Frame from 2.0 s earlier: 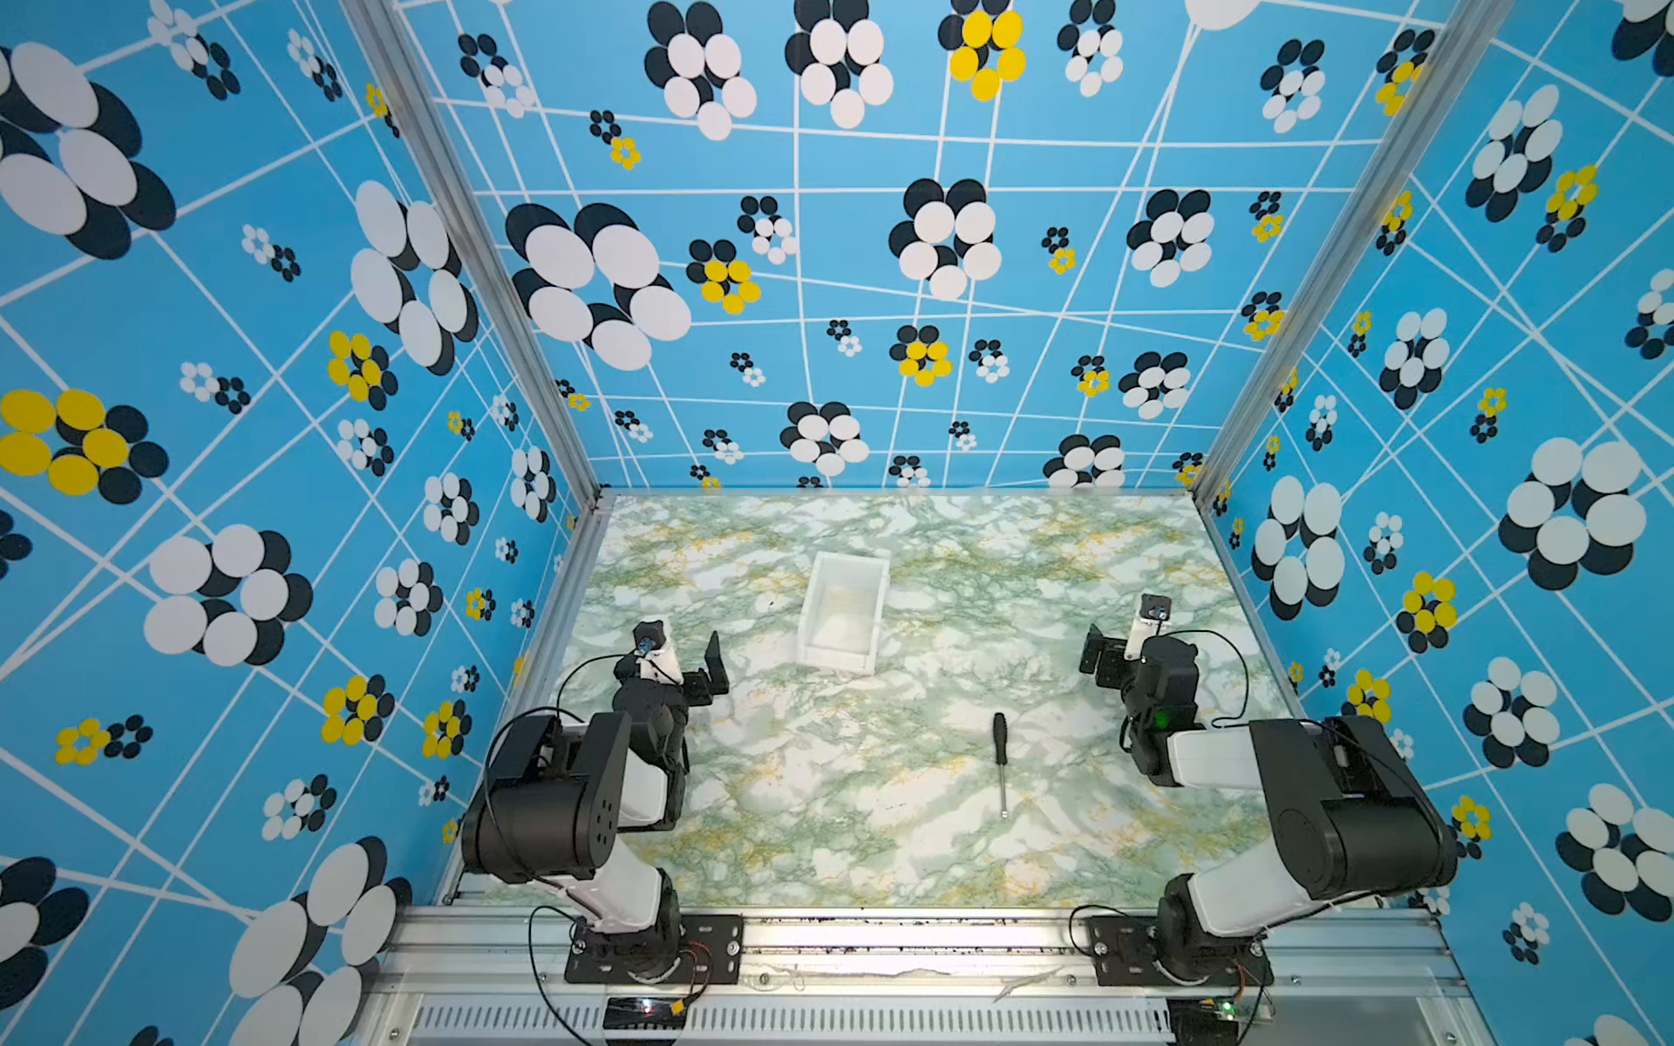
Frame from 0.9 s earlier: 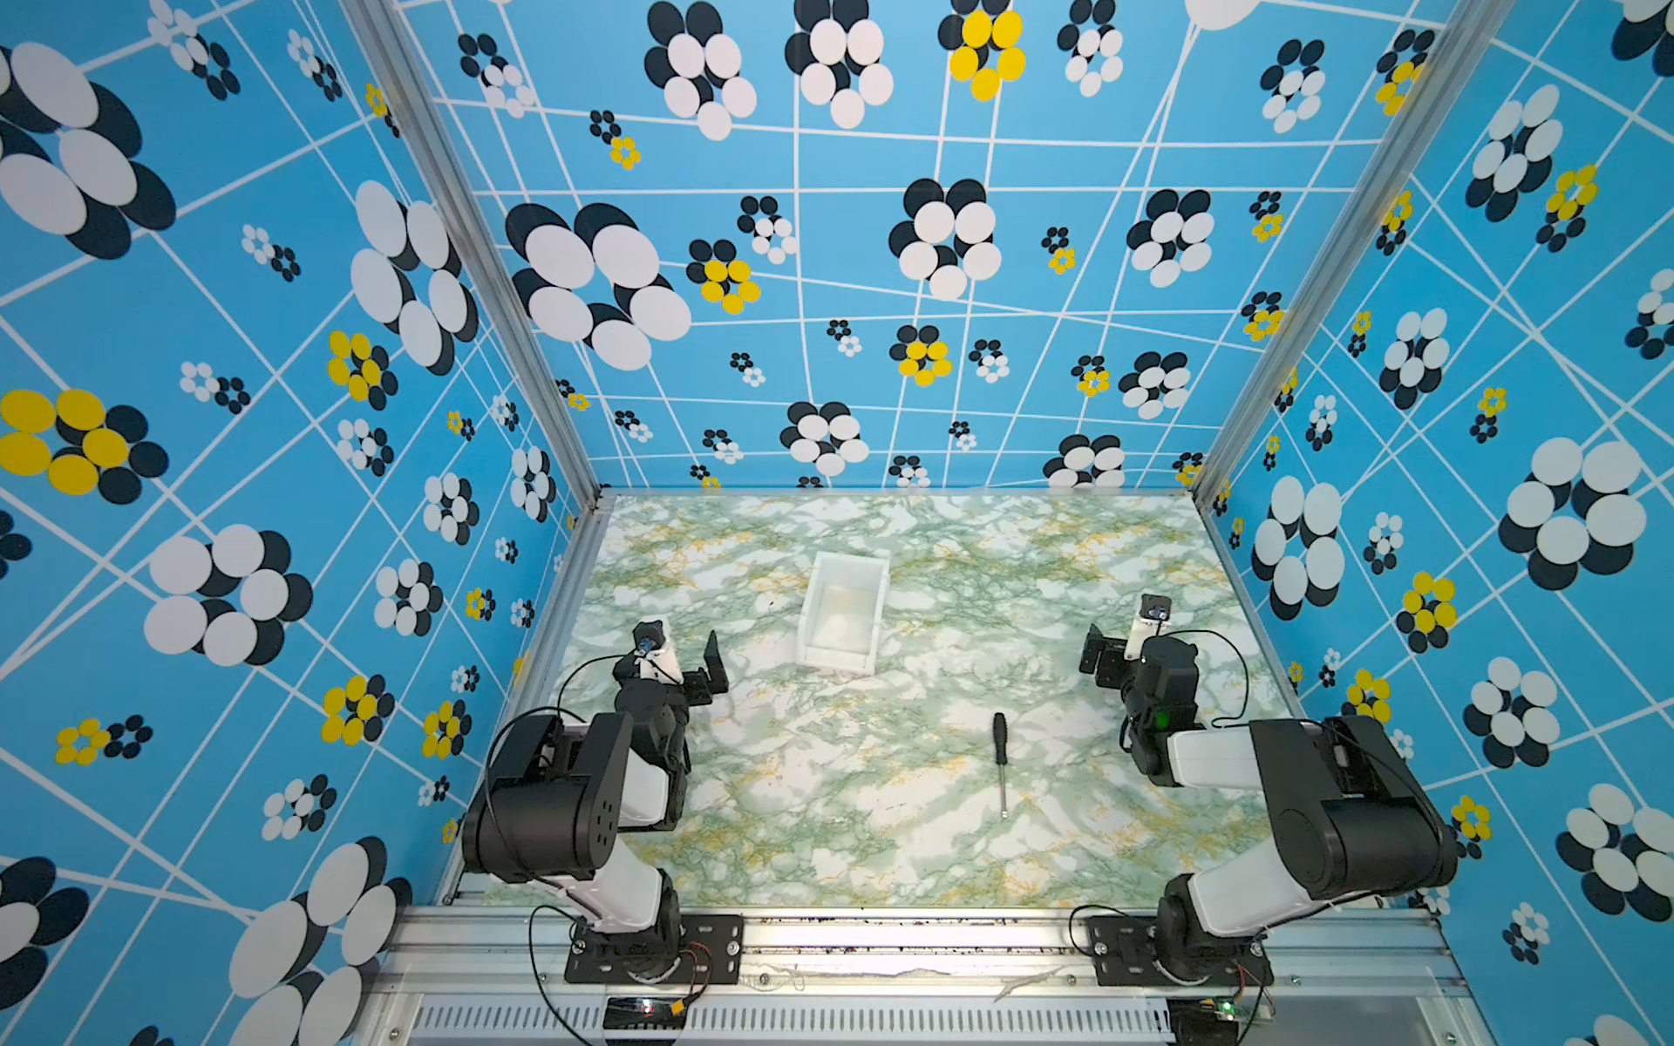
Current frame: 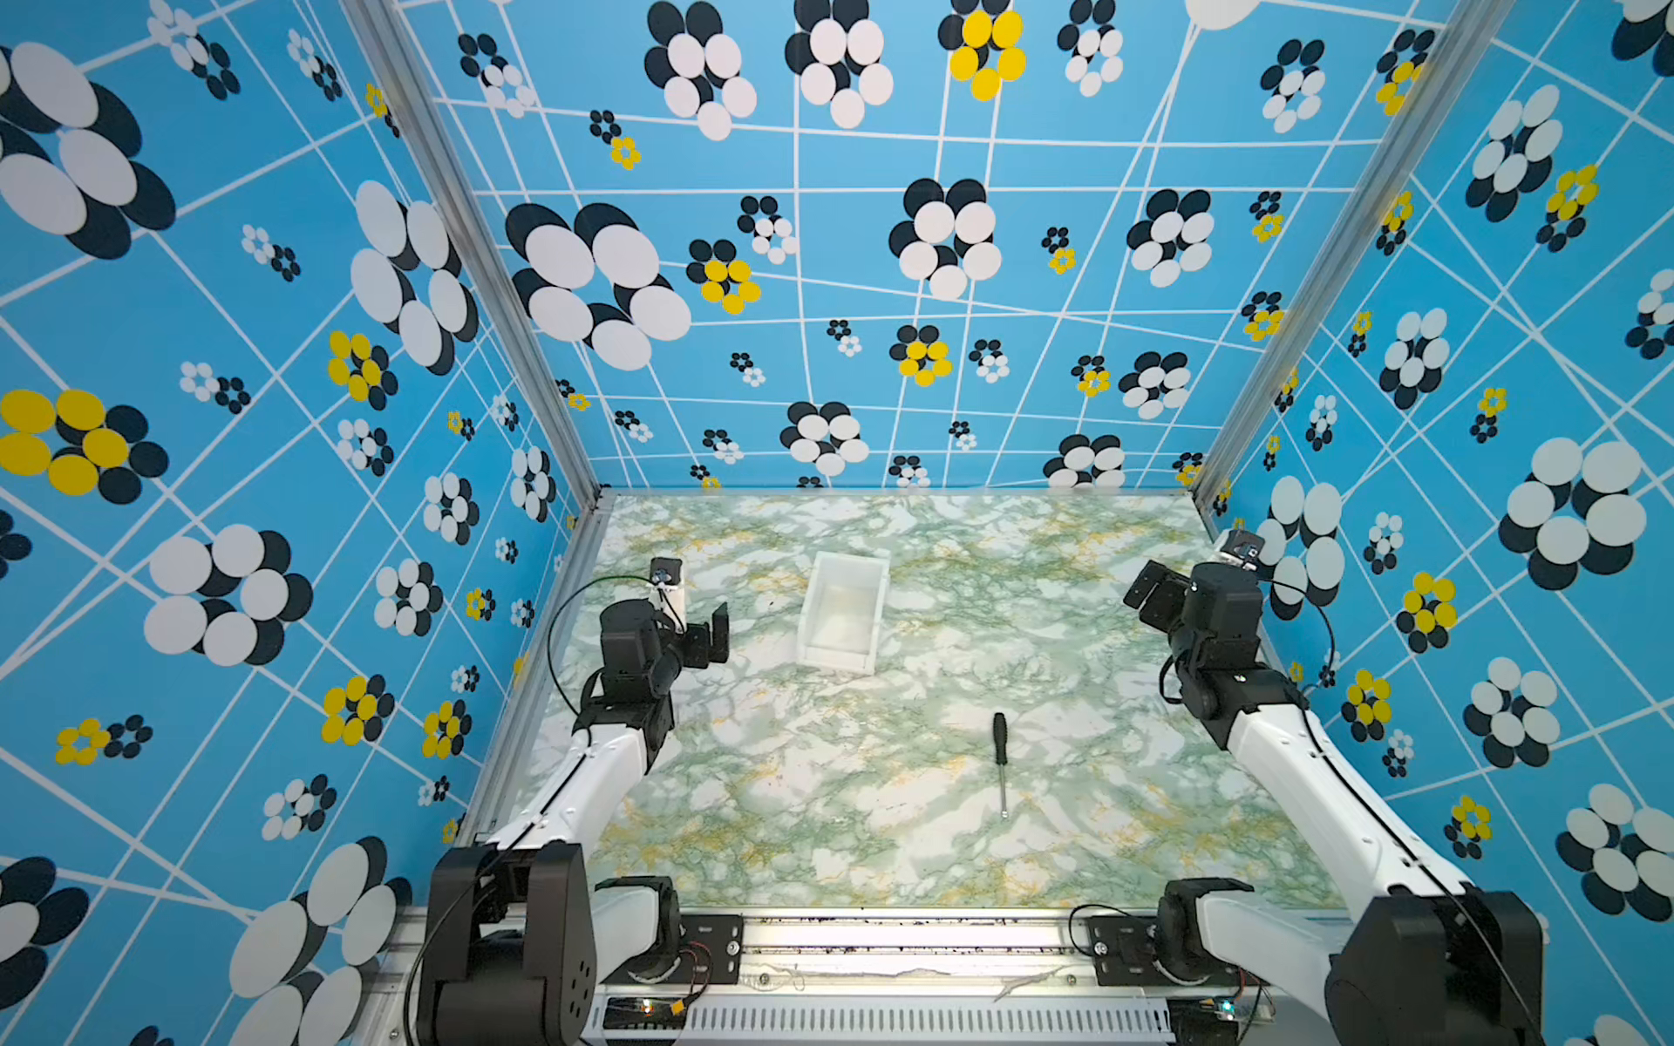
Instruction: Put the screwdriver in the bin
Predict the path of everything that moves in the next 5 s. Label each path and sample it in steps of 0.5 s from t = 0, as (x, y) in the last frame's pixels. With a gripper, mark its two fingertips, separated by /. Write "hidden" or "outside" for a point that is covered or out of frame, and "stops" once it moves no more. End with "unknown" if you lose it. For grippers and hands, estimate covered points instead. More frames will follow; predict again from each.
black-handled screwdriver: (1002, 756) (1002, 756) (1002, 756) (1002, 756) (1002, 756) (1002, 756) (1002, 758) (1002, 758) (1006, 746) (1002, 706) (951, 647)
left gripper: (725, 607)/(680, 609) (774, 628)/(735, 615) (795, 667)/(758, 647) (808, 690)/(772, 667) (808, 688)/(772, 667) (808, 686)/(772, 665) (806, 685)/(770, 664) (806, 685)/(769, 664) (804, 683)/(767, 662) (787, 672)/(748, 654) (764, 659)/(720, 649)
right gripper: (1143, 565)/(1180, 583) (1117, 669)/(1146, 669) (1071, 705)/(1097, 694) (1028, 729)/(1055, 714) (989, 734)/(1024, 727) (979, 739)/(1015, 734) (985, 738)/(1009, 735) (988, 735)/(1007, 733) (993, 722)/(1011, 720) (989, 685)/(1007, 683) (939, 626)/(957, 623)

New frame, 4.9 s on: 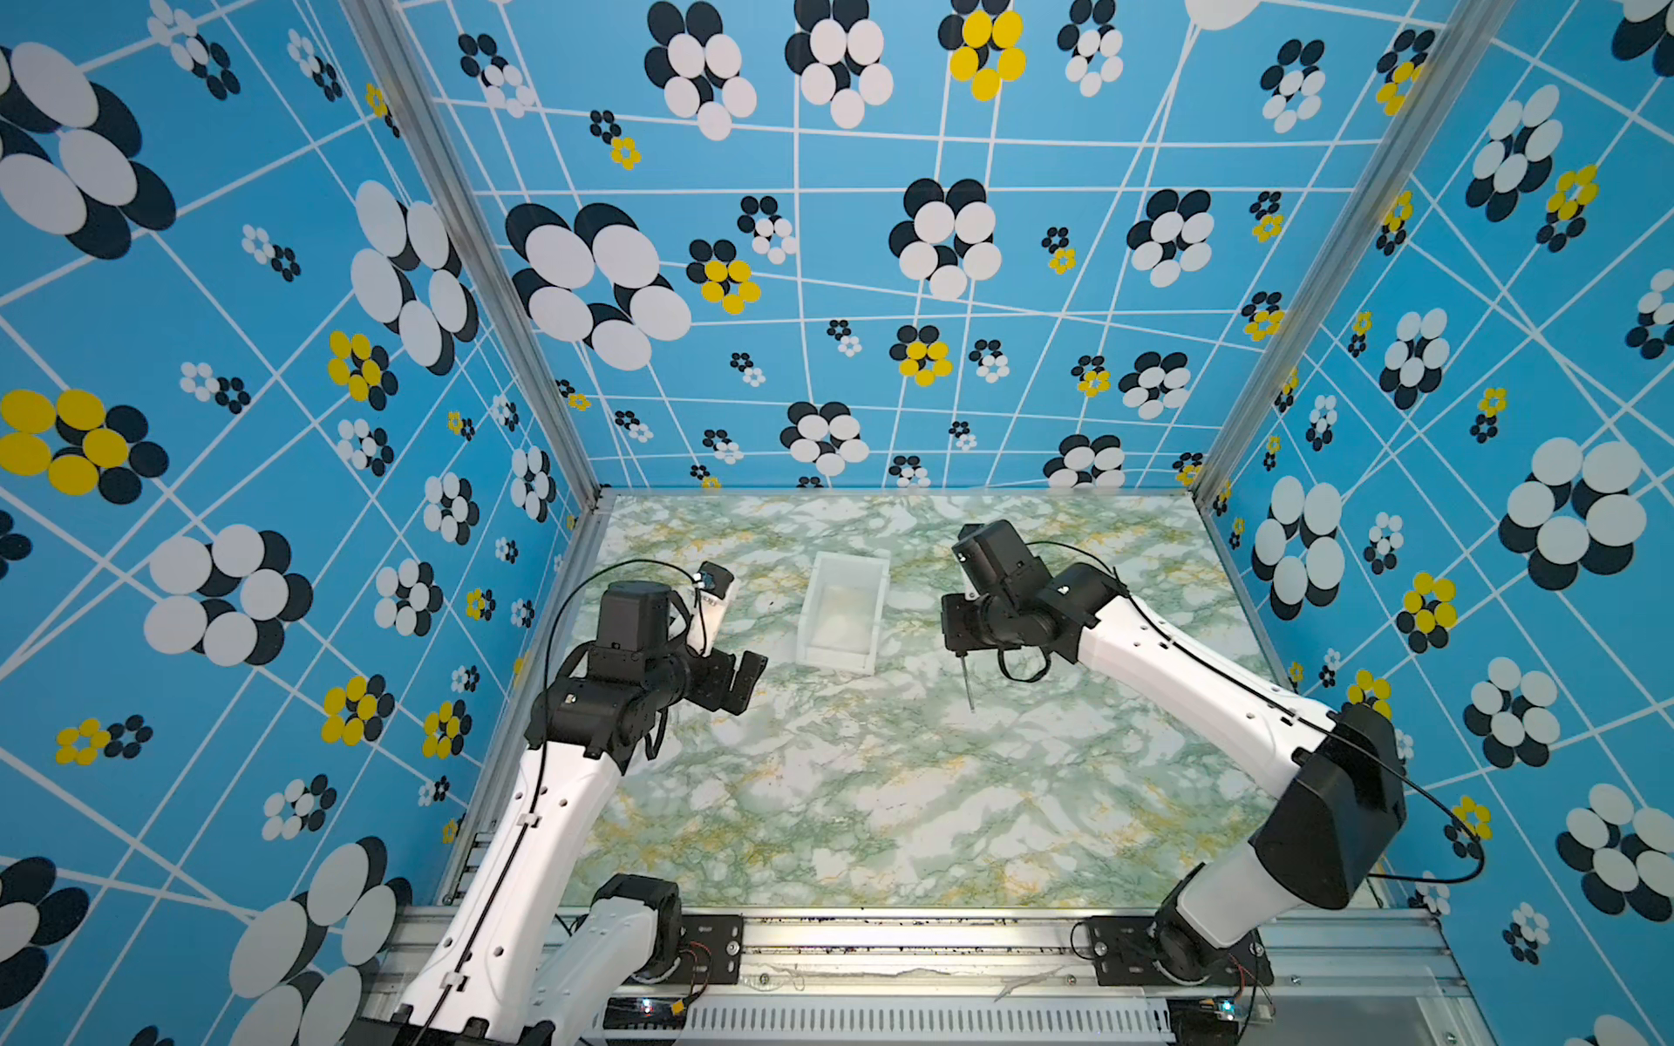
black-handled screwdriver: (963, 656) (905, 609) (866, 603) (839, 602) (833, 610) stops
left gripper: (764, 659)/(719, 649) (766, 659)/(722, 651) (768, 662)/(724, 654) (770, 664)/(726, 656) (773, 663)/(727, 655) (772, 659)/(725, 651) (761, 656)/(717, 649) (745, 615)/(701, 615) (704, 622)/(662, 630) (706, 641)/(664, 649) (713, 634)/(671, 640)
right gripper: (949, 635)/(968, 633) (895, 588)/(913, 586) (857, 582)/(874, 581) (831, 581)/(848, 581) (827, 589)/(846, 589) (824, 586)/(855, 586) (861, 533)/(895, 536) (1004, 615)/(1044, 617) (1109, 643)/(1148, 651) (1104, 643)/(1143, 651) (1097, 630)/(1137, 640)

